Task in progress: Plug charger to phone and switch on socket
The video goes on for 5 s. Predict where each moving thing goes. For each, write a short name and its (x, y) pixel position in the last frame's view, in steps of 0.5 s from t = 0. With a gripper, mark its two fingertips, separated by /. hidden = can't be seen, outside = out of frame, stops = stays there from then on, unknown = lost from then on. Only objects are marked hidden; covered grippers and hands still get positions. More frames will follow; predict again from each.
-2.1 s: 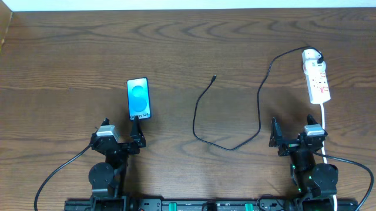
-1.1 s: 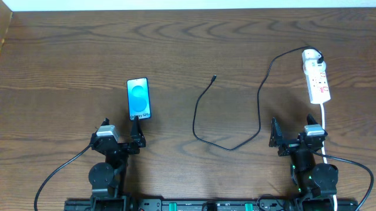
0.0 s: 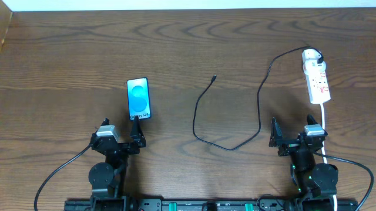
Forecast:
robot's left gripper: (109, 120)/(137, 119) (109, 120)/(137, 119) (109, 120)/(137, 119) (109, 120)/(137, 119) (109, 120)/(137, 119) (109, 120)/(137, 119) (109, 120)/(137, 119) (109, 120)/(137, 119) (107, 112)/(136, 111) (116, 88)/(144, 87) (119, 76)/(146, 73)

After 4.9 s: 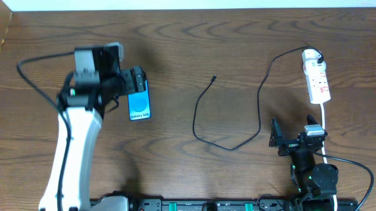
robot's left gripper: (119, 76)/(146, 74) (121, 74)/(147, 71) (119, 74)/(145, 71) (124, 90)/(148, 86) (125, 94)/(149, 90) (125, 95)/(148, 91) (126, 100)/(149, 95) stops

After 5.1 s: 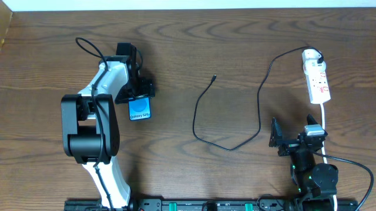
blue-screen smartphone: (139, 98) (139, 98) (139, 98) (138, 99) (137, 100) (137, 100) (138, 99) (141, 95) (145, 99) (154, 99) (161, 96)
robot's left gripper: (128, 101)/(151, 97) (128, 101)/(151, 96) (128, 101)/(151, 96) (130, 100)/(148, 97) (130, 100)/(148, 97) (130, 100)/(148, 97) (130, 100)/(148, 96) (133, 95)/(151, 91) (138, 99)/(155, 92) (151, 100)/(166, 90) (159, 101)/(171, 86)

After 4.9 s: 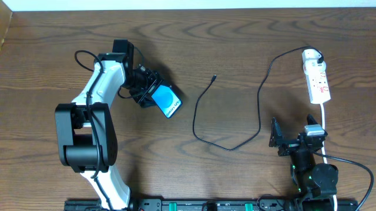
blue-screen smartphone: (161, 97) (163, 96) (167, 93) (172, 91) (173, 90) (177, 89) (179, 88) stops
robot's left gripper: (158, 101)/(170, 86) (160, 101)/(171, 85) (165, 102)/(172, 83) (172, 100)/(178, 80) (173, 100)/(178, 79) (176, 99)/(180, 78) (179, 97)/(181, 76) stops
robot's right gripper: (274, 118)/(306, 115) (274, 118)/(306, 115) (274, 118)/(305, 115) (274, 118)/(306, 115) (274, 118)/(306, 115) (274, 118)/(305, 115) (275, 118)/(306, 115) (275, 118)/(306, 115) (282, 111)/(313, 110) (290, 83)/(316, 85) (287, 68)/(310, 71)

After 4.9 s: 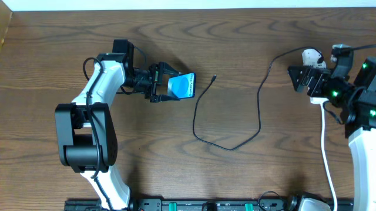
blue-screen smartphone: (181, 86) (180, 87) (179, 87) (177, 88) (172, 90) (169, 90) (170, 88) (173, 87) (175, 86) (179, 87) (184, 80)
robot's left gripper: (179, 97)/(182, 75) (179, 97)/(182, 75) (179, 97)/(181, 76) (176, 99)/(179, 78) (168, 101)/(172, 81) (168, 99)/(170, 80) (170, 96)/(171, 76) (173, 96)/(173, 76) (174, 95)/(175, 75) (175, 92)/(176, 76) (175, 92)/(176, 75)
robot's right gripper: (289, 68)/(312, 71) (281, 63)/(303, 64) (282, 51)/(304, 53) (274, 46)/(297, 46) (237, 55)/(254, 57) (203, 64)/(214, 66) (184, 74)/(195, 76) (174, 81)/(185, 82) (174, 83)/(181, 83) (179, 83)/(179, 83) (186, 75)/(186, 75)

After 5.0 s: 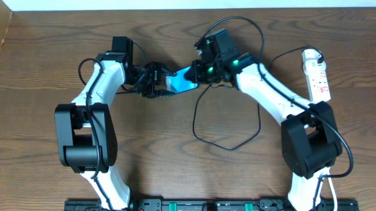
blue-screen smartphone: (184, 80) (198, 51) (204, 33) (198, 32) (193, 31) (189, 34) (186, 35) (187, 36) (187, 38) (177, 46) (167, 54)
robot's left gripper: (175, 92)/(176, 75) (174, 63)/(177, 45) (174, 51)/(175, 30) (188, 41)/(188, 24) (188, 38)/(187, 25) (187, 35)/(187, 27) (187, 31)/(187, 30) (187, 32)/(187, 31) (187, 34)/(187, 33) (172, 45)/(173, 44) (171, 46)/(171, 46)
robot's right gripper: (186, 75)/(186, 75) (211, 45)/(211, 45) (212, 28)/(212, 28) (203, 30)/(203, 30) (199, 29)/(199, 29) (194, 32)/(194, 32) (193, 34)/(193, 34) (192, 30)/(193, 38) (191, 33)/(199, 48) (210, 51)/(226, 57) (205, 67)/(220, 69)

